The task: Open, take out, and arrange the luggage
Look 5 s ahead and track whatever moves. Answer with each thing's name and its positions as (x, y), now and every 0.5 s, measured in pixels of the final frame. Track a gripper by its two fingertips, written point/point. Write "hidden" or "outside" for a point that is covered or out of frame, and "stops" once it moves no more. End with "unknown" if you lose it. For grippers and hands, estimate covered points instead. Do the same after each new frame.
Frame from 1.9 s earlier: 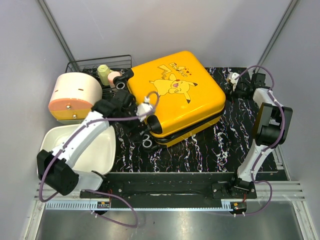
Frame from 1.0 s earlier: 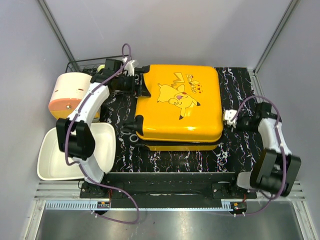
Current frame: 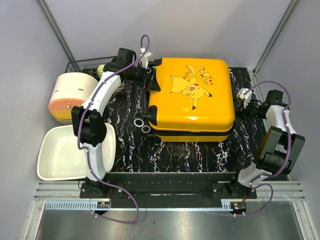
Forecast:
yellow Pikachu suitcase: (190, 100) (182, 103) (175, 106) stops
robot's left gripper: (150, 85)/(159, 89) (115, 103)/(126, 97) (116, 108)/(126, 96) (124, 103)/(130, 94) (123, 103)/(131, 92) (120, 110)/(128, 98) (119, 111)/(127, 99) (121, 111)/(127, 99) (123, 105)/(126, 97) (123, 102)/(126, 94) (123, 102)/(128, 95)
robot's right gripper: (233, 114)/(233, 114) (222, 125)/(222, 125) (212, 135)/(212, 135) (213, 135)/(213, 135) (212, 135)/(212, 135) (212, 135)/(212, 135) (212, 135)/(212, 135) (212, 135)/(212, 135) (212, 135)/(212, 135) (209, 135)/(209, 135) (221, 122)/(221, 122)

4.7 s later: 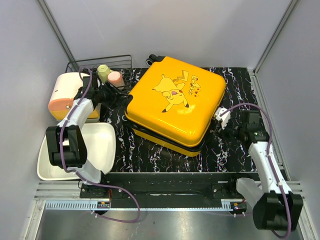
yellow Pikachu suitcase: (175, 106) (175, 105) (184, 107) (187, 112) (187, 112) (185, 113) (184, 107) (184, 107) (183, 112) (187, 115) (193, 111)
robot's left gripper: (123, 102)/(127, 95) (124, 101)/(129, 94) (137, 92)/(144, 87) (137, 91)/(144, 87) (136, 91)/(144, 87) (137, 89)/(145, 87) (134, 88)/(142, 87) (133, 88)/(141, 86) (131, 106)/(138, 101) (137, 117)/(142, 111) (148, 120)/(152, 113)
robot's right gripper: (214, 133)/(214, 133) (225, 111)/(225, 111) (222, 129)/(222, 129) (233, 130)/(233, 130) (243, 113)/(243, 113) (231, 110)/(231, 110) (226, 99)/(226, 99) (232, 89)/(241, 82) (246, 91)/(262, 84) (230, 129)/(242, 121) (228, 118)/(239, 118)

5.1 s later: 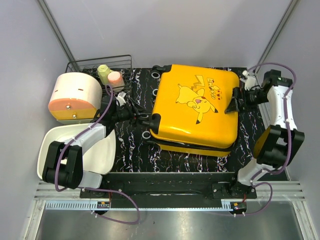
yellow Pikachu suitcase: (194, 109) (187, 100) (188, 98) (190, 95) (190, 90) (185, 78) (185, 71) (188, 67) (196, 65) (210, 64) (210, 64)
black and white striped cloth: hidden hidden hidden (165, 101) (165, 101) (165, 101) (165, 101) (168, 99) (179, 96) (194, 96) (194, 96)
orange patterned towel: hidden hidden hidden (174, 104) (174, 104) (174, 104) (174, 104) (177, 102) (188, 100) (203, 99) (203, 99)
navy blue garment: hidden hidden hidden (171, 98) (171, 98) (171, 98) (172, 98) (175, 97) (185, 94) (199, 94) (199, 94)
robot's left gripper: (148, 120)/(152, 113) (143, 113)/(146, 107) (143, 95)/(144, 88) (141, 63)/(141, 57) (130, 64)/(130, 53) (119, 95)/(125, 87) (139, 108)/(148, 105) (152, 100)/(152, 100) (164, 98)/(164, 98) (179, 99)/(179, 99) (178, 99)/(178, 99)
robot's right gripper: (225, 112)/(236, 112) (214, 90)/(225, 86) (212, 120)/(221, 106) (205, 125)/(210, 113) (195, 93)/(206, 79) (194, 54)/(209, 41) (197, 34)/(214, 22) (214, 23)/(232, 13) (241, 34)/(259, 26) (245, 34)/(259, 26) (230, 23)/(238, 19)

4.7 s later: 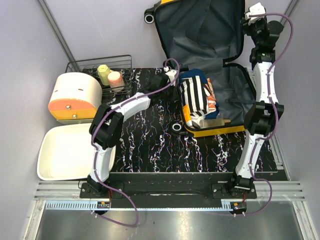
yellow Pikachu suitcase: (210, 64) (210, 64) (220, 64) (238, 67) (247, 69) stops
white plastic tub: (77, 151) (77, 151) (77, 151) (77, 151) (77, 151) (77, 151) (77, 151) (88, 151) (136, 137) (143, 134) (146, 133)
black and white striped cloth: (194, 96) (194, 96) (200, 96) (214, 99) (221, 100) stops
orange patterned towel: (203, 99) (203, 99) (209, 100) (222, 103) (229, 104) stops
navy blue garment: (199, 94) (199, 94) (205, 95) (219, 97) (226, 98) stops
robot's left gripper: (179, 99)/(179, 99) (178, 99)/(178, 99) (182, 98)/(182, 98) (198, 98)/(198, 98) (193, 99)/(203, 101) (138, 87)/(150, 94) (92, 138)/(102, 147) (116, 143)/(121, 154) (166, 123)/(170, 134) (166, 111)/(172, 122) (156, 107)/(163, 118)
robot's right gripper: (242, 18)/(252, 12) (223, 23)/(231, 19) (237, 26)/(248, 22) (268, 29)/(279, 25) (269, 33)/(287, 28) (246, 49)/(266, 40) (221, 85)/(236, 75) (225, 98)/(241, 91) (229, 103)/(245, 101) (229, 99)/(238, 100) (228, 89)/(240, 91)

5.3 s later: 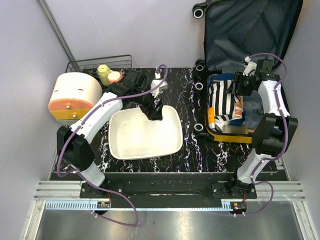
black and white striped cloth: (222, 101) (222, 101) (222, 100) (223, 96) (224, 87) (197, 92) (166, 115) (158, 123) (153, 128) (147, 134) (146, 133)
robot's left gripper: (155, 108)/(162, 118) (154, 108)/(162, 118) (154, 109)/(162, 119) (150, 107)/(158, 116) (144, 107)/(154, 114) (130, 102)/(140, 107) (135, 110)/(141, 120) (147, 123)/(150, 127) (141, 133)/(141, 133) (126, 133)/(138, 128) (120, 105)/(134, 108)
robot's right gripper: (227, 92)/(235, 94) (225, 92)/(231, 93) (221, 93)/(226, 94) (225, 88)/(225, 88) (226, 80)/(226, 80) (203, 82)/(203, 82) (167, 112)/(167, 112) (160, 120)/(160, 120) (157, 125)/(156, 114) (173, 97)/(181, 87) (223, 99)/(237, 94)

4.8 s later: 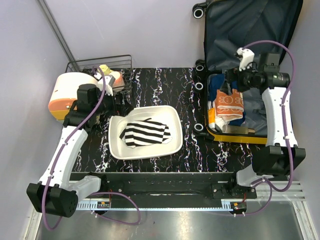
orange patterned towel: (230, 104) (230, 104) (229, 103) (229, 99) (229, 100) (229, 101) (229, 100) (228, 96) (226, 91) (219, 90) (179, 112)
robot's left gripper: (119, 105)/(133, 107) (125, 108)/(138, 112) (127, 109)/(139, 112) (127, 109)/(139, 111) (127, 108)/(139, 111) (127, 109)/(139, 111) (128, 109)/(139, 111) (127, 109)/(139, 111) (128, 108)/(139, 111) (128, 105)/(139, 111) (121, 105)/(133, 108)
robot's right gripper: (221, 90)/(235, 84) (224, 117)/(235, 105) (225, 119)/(230, 104) (227, 106)/(229, 101) (224, 108)/(228, 98) (223, 108)/(228, 96) (222, 104)/(227, 95) (223, 99)/(225, 96) (226, 91)/(226, 91) (223, 81)/(223, 81) (174, 108)/(174, 108)

